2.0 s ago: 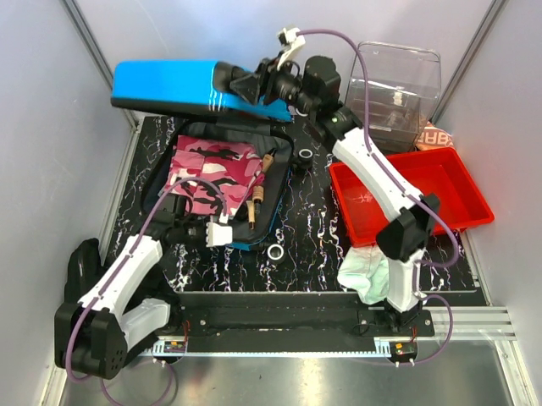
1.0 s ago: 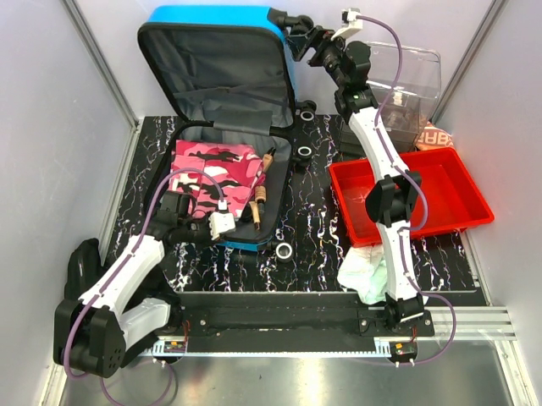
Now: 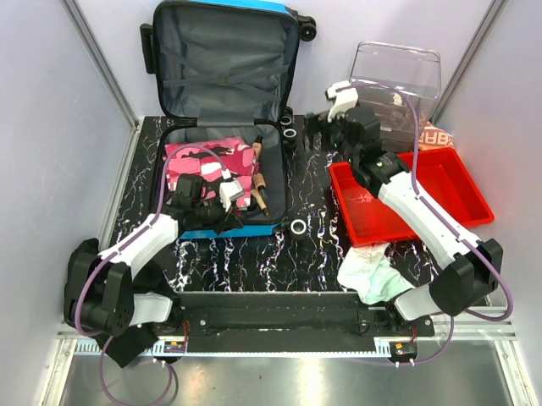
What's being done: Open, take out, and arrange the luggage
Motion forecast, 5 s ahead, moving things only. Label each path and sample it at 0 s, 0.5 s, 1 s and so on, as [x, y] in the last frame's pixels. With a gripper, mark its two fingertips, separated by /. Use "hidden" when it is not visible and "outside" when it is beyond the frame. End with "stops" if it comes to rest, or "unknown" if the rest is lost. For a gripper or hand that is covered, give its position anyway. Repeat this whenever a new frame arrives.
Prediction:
red plastic bin: [409, 195] [407, 196] [404, 197] [398, 198] [383, 200] [376, 200] stops
white and mint cloth: [371, 275] [370, 275] [368, 277] [365, 278] [359, 279] stops
robot's left gripper: [242, 224]/[242, 224] [237, 218]/[237, 218] [220, 210]/[227, 220] [212, 202]/[224, 220] [193, 199]/[209, 217] [155, 186]/[179, 191] [156, 185]/[177, 179] [170, 182]/[185, 175] [181, 175]/[181, 175] [179, 166]/[180, 166] [180, 167]/[181, 167]
robot's right gripper: [302, 133]/[332, 124] [340, 183]/[369, 180] [339, 201]/[352, 199] [320, 210]/[327, 210] [301, 203]/[310, 205] [294, 184]/[313, 185] [243, 166]/[260, 166] [227, 174]/[242, 177] [234, 174]/[234, 174] [227, 166]/[228, 166] [229, 166]/[229, 166]

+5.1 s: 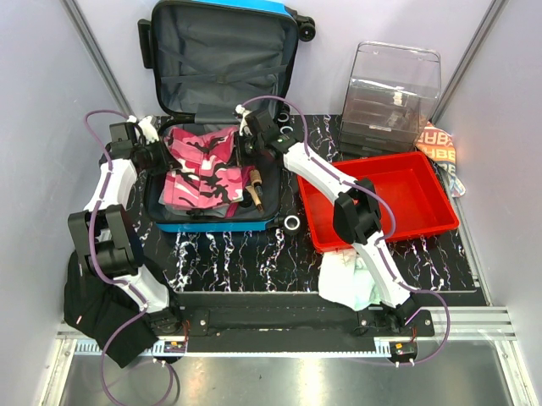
pink camouflage pants: [202, 167] [203, 158] [216, 173] [207, 174] [203, 174] [203, 174] [202, 174] [200, 174] stops
robot's left gripper: [180, 167]/[181, 167] [179, 157]/[180, 156] [191, 170]/[192, 170] [179, 171]/[180, 171] [175, 172]/[176, 171] [175, 172]/[176, 172] stops
robot's right gripper: [229, 165]/[229, 165] [230, 153]/[231, 153] [241, 161]/[255, 159] [246, 159]/[270, 154] [234, 162]/[259, 156] [222, 187]/[243, 187] [223, 184]/[247, 181] [211, 177]/[235, 169] [213, 187]/[237, 180] [215, 181]/[222, 179] [213, 181]/[224, 176]

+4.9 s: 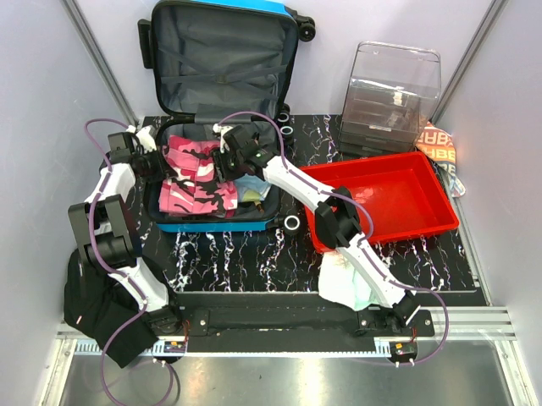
pink camouflage pants: [198, 176] [195, 176] [195, 175] [196, 176] [196, 176] [192, 161] [197, 160] [257, 163] [324, 165] [366, 180] [351, 198]
robot's left gripper: [175, 176]/[176, 176] [175, 176]/[176, 176] [175, 176]/[176, 176] [175, 176]/[176, 176] [175, 175]/[176, 175] [169, 159]/[170, 159] [175, 159]/[176, 159] [213, 130]/[214, 130] [304, 143]/[305, 143] [354, 177]/[355, 177] [329, 196]/[330, 197]
robot's right gripper: [214, 180]/[223, 177] [202, 183]/[214, 174] [201, 183]/[215, 173] [210, 182]/[218, 178] [212, 179]/[212, 179] [206, 157]/[207, 156] [213, 159]/[214, 159] [248, 133]/[249, 133] [334, 141]/[335, 141] [383, 167]/[384, 167] [364, 183]/[365, 183]

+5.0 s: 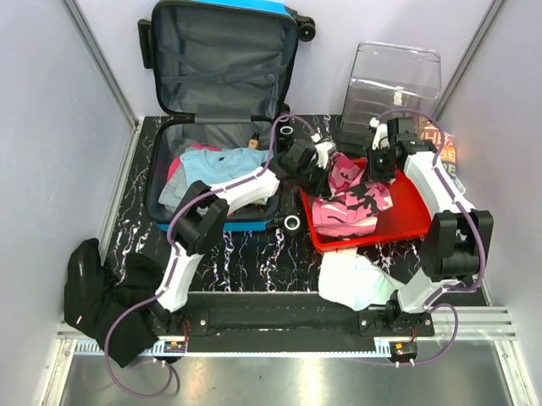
robot's left gripper: [330, 195]/[331, 195] [322, 199]/[330, 202] [324, 170]/[336, 179] [334, 165]/[345, 177] [328, 173]/[328, 173] [316, 178]/[316, 178] [311, 173]/[317, 178] [297, 157]/[307, 164] [191, 167]/[209, 167] [186, 183]/[203, 179] [189, 182]/[204, 178]
robot's right gripper: [365, 181]/[366, 181] [371, 187]/[392, 188] [376, 176]/[398, 178] [374, 188]/[385, 189] [373, 183]/[373, 183] [374, 179]/[390, 180] [393, 170]/[406, 172] [363, 184]/[370, 185] [302, 145]/[322, 143] [247, 169]/[262, 165] [255, 167]/[255, 167]

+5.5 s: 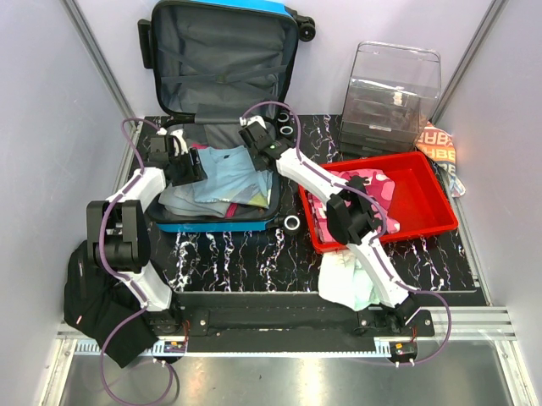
light blue printed T-shirt: [232, 176] [233, 176] [233, 176] [234, 177] [234, 178] [234, 178] [234, 178] [235, 178] [235, 177] [238, 174] [265, 174]
robot's left gripper: [192, 181]/[206, 178] [194, 182]/[209, 178] [199, 182]/[213, 179] [202, 184]/[215, 181] [204, 184]/[216, 180] [205, 184]/[217, 180] [206, 184]/[217, 180] [212, 180]/[217, 179] [215, 176]/[215, 176] [216, 170]/[216, 170] [238, 170]/[238, 170]
robot's right gripper: [265, 163]/[265, 163] [259, 164]/[275, 159] [256, 165]/[274, 162] [252, 169]/[269, 166] [257, 175]/[277, 171] [262, 171]/[280, 168] [264, 176]/[276, 174] [267, 176]/[267, 176] [264, 169]/[264, 169] [261, 150]/[261, 150] [288, 148]/[288, 148]

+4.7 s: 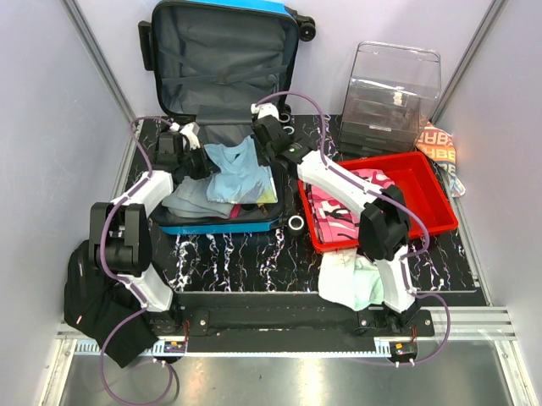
light blue printed T-shirt: [240, 173] [276, 174] [321, 190] [344, 199] [350, 199] [351, 198] [348, 199] stops
robot's left gripper: [220, 171]/[220, 171] [249, 174]/[249, 174] [302, 189]/[302, 189] [325, 195]/[325, 195] [322, 196]/[322, 196] [312, 193]/[321, 196] [284, 162]/[294, 164] [237, 159]/[247, 159] [215, 157]/[226, 157] [176, 172]/[191, 168] [176, 184]/[190, 180]
robot's right gripper: [264, 154]/[264, 154] [300, 149]/[300, 149] [356, 178]/[356, 178] [379, 187]/[379, 187] [381, 189]/[381, 189] [381, 186]/[395, 183] [332, 170]/[334, 170] [313, 187]/[313, 187] [309, 180]/[309, 180] [269, 151]/[282, 149] [234, 177]/[246, 176]

